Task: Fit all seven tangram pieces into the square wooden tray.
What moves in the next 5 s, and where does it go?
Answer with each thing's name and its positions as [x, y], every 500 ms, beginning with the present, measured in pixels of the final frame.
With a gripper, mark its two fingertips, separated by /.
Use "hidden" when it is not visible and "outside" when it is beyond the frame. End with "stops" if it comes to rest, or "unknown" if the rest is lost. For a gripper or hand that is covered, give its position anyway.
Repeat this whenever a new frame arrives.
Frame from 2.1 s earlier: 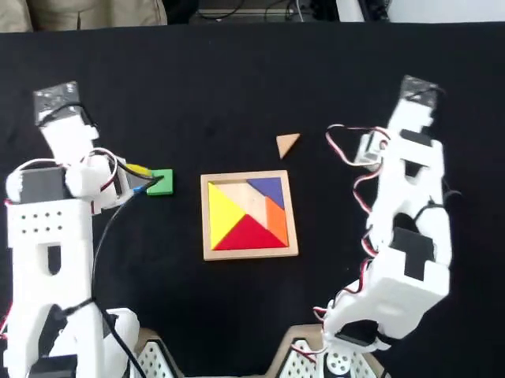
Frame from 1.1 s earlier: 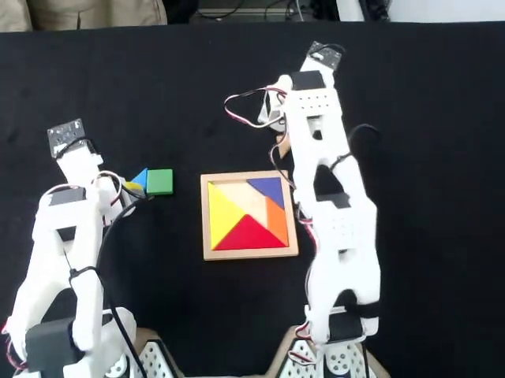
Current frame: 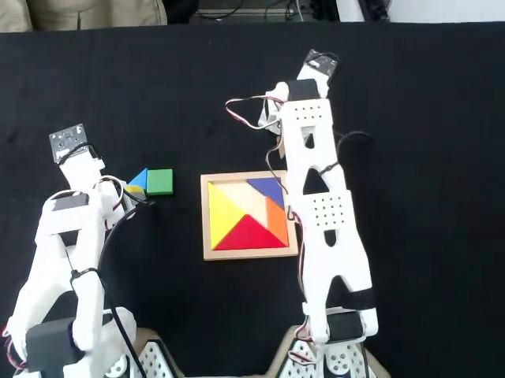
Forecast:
small tan triangle: [287, 144] [286, 145] [262, 139] [263, 176] [268, 204] [265, 211] [260, 214] stops
left gripper: [144, 192]/[115, 202] [144, 192]/[115, 202] [144, 192]/[115, 202] [144, 192]/[115, 202] [144, 192]/[115, 202] [144, 192]/[115, 202] [144, 192]/[115, 202] [144, 192]/[115, 202] [144, 192]/[115, 202] [137, 188]/[108, 199] [140, 183]/[110, 177]
right gripper: [276, 139]/[295, 148] [277, 142]/[294, 148] [253, 139]/[270, 140] [254, 177]/[271, 174] [259, 206]/[277, 201] [256, 214]/[273, 207] [252, 217]/[268, 209] [254, 215]/[270, 208] [257, 213]/[272, 206] [257, 186]/[273, 180] [284, 169]/[301, 165]

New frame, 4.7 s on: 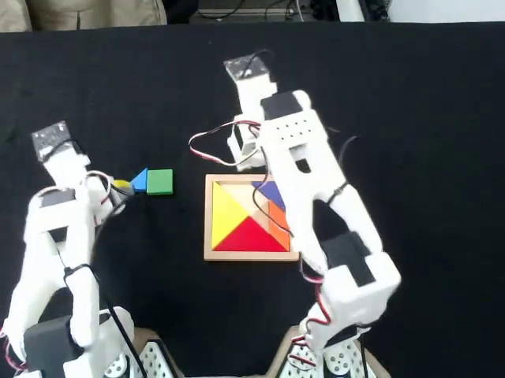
green square: [160, 182] [160, 182] [160, 182] [160, 182] [160, 182] [159, 180] [224, 174] [249, 196] stops
left gripper: [132, 186]/[103, 197] [145, 180]/[115, 164] [164, 217]/[160, 172] [165, 213]/[161, 171] [165, 198]/[162, 169] [163, 195]/[160, 168] [238, 179]/[213, 165] [261, 202]/[239, 187] [262, 204]/[241, 188] [270, 206]/[240, 188] [270, 203]/[240, 186]
right gripper: [256, 169]/[272, 163] [302, 169]/[320, 167] [336, 181]/[353, 183] [336, 180]/[353, 181] [336, 179]/[353, 180] [336, 179]/[353, 180] [336, 179]/[353, 180] [336, 179]/[353, 180] [349, 176]/[366, 180] stops

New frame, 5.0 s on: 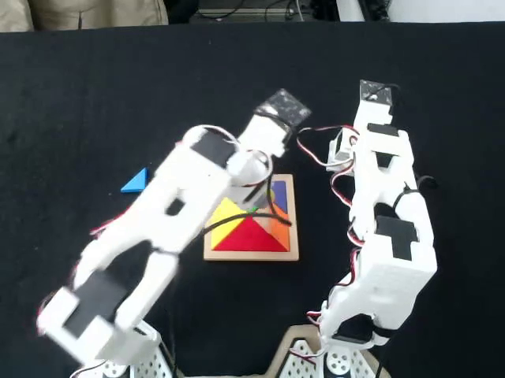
small blue triangle: [137, 183] hidden hidden hidden [137, 183] [136, 182] [139, 174] [147, 164] hidden hidden hidden
left gripper: [270, 203]/[240, 186] [197, 192]/[171, 173] [154, 189]/[130, 167] [156, 199]/[131, 173] [157, 204]/[132, 176] [152, 198]/[131, 176] [149, 181]/[136, 168] [171, 176]/[160, 162] [205, 189]/[200, 174] [233, 201]/[232, 183] [230, 215]/[228, 182]

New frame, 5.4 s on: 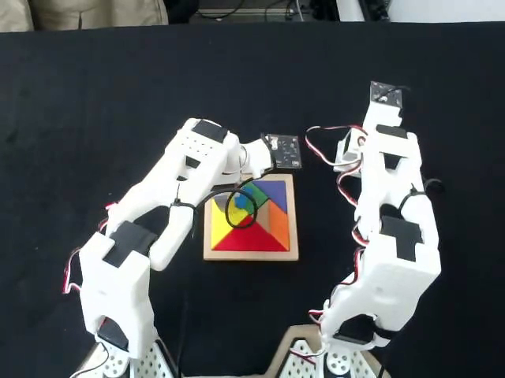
small blue triangle: [240, 195] [240, 194] [239, 193] [237, 191] [234, 189] stops
left gripper: [224, 210]/[223, 181] [223, 209]/[220, 180] [228, 206]/[224, 182] [250, 198]/[247, 191] [243, 190]/[240, 185] [237, 182]/[233, 178] [234, 175]/[230, 172] [236, 182]/[232, 180] [169, 128]/[162, 128] [131, 202]/[125, 202] [132, 208]/[126, 208]
right gripper: [357, 177]/[374, 181] [357, 177]/[374, 181] [357, 177]/[374, 181] [357, 177]/[374, 181] [357, 177]/[374, 181] [357, 177]/[374, 181] [357, 177]/[374, 181] [357, 177]/[374, 181] [356, 178]/[372, 182] [320, 212]/[329, 212] [314, 212]/[321, 212]

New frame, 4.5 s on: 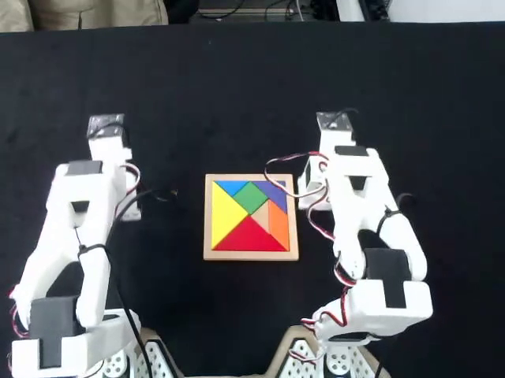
small tan triangle: [261, 216] [261, 216] [253, 214] [245, 214] [240, 216] [236, 218] stops
green square: [251, 198] [251, 198] [240, 198] [231, 198] [228, 199] [224, 200] stops
small blue triangle: [232, 187] [232, 187] [221, 188] [211, 189] [209, 190] [206, 190] stops
square wooden tray: [251, 217] [251, 217] [242, 217] [233, 218] [229, 219] [225, 220] stops
left gripper: [131, 202]/[125, 202] [132, 208]/[126, 208] [133, 210]/[127, 210] [128, 202]/[122, 202] [115, 179]/[109, 180] [102, 156]/[96, 157] [75, 131]/[68, 132] [43, 117]/[35, 119] [22, 162]/[14, 167] [4, 193]/[1, 199] [42, 184]/[40, 188]
right gripper: [320, 212]/[329, 212] [314, 212]/[321, 212] [297, 211]/[304, 210] [293, 200]/[300, 200] [313, 178]/[321, 177] [333, 155]/[341, 155] [346, 125]/[354, 125] [363, 96]/[370, 95] [403, 154]/[413, 152] [417, 227]/[428, 225] [394, 204]/[402, 204]

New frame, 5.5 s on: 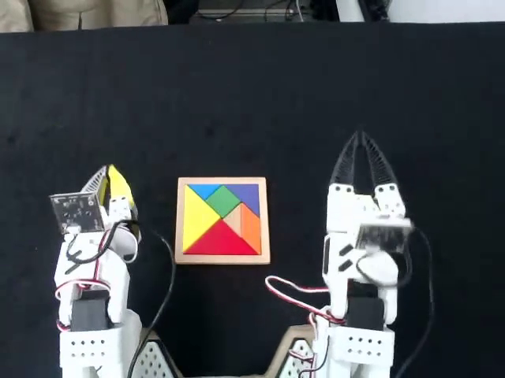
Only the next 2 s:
left gripper: [112, 165]/[106, 165] [129, 229]/[123, 230] [126, 251]/[121, 252] stops
right gripper: [357, 132]/[363, 132] [357, 215]/[362, 217] [353, 249]/[358, 250] stops

